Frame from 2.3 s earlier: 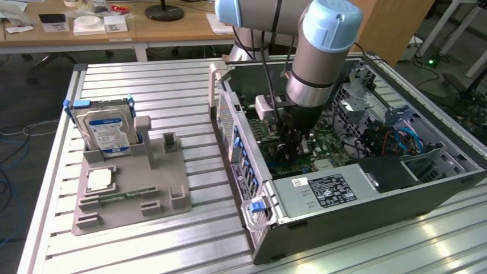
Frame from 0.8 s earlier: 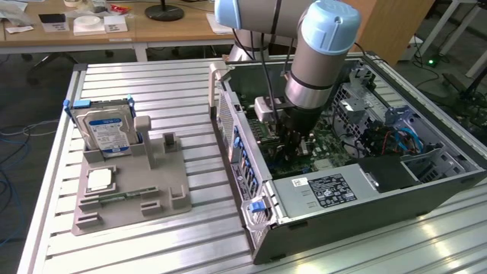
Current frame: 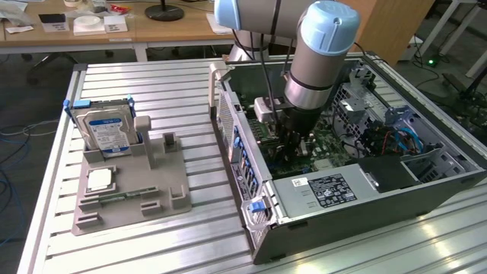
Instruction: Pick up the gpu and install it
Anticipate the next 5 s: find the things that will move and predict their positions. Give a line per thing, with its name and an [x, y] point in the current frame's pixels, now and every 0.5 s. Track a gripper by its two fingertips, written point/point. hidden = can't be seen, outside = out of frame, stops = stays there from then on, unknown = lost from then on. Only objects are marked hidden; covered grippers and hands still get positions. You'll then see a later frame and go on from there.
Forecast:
black robot gripper: [289, 155]/[288, 151] [289, 156]/[288, 150] [289, 158]/[287, 150] [289, 159]/[287, 150] [289, 160]/[286, 149] [290, 154]/[287, 143] [292, 148]/[288, 137] [293, 142]/[289, 131] stops

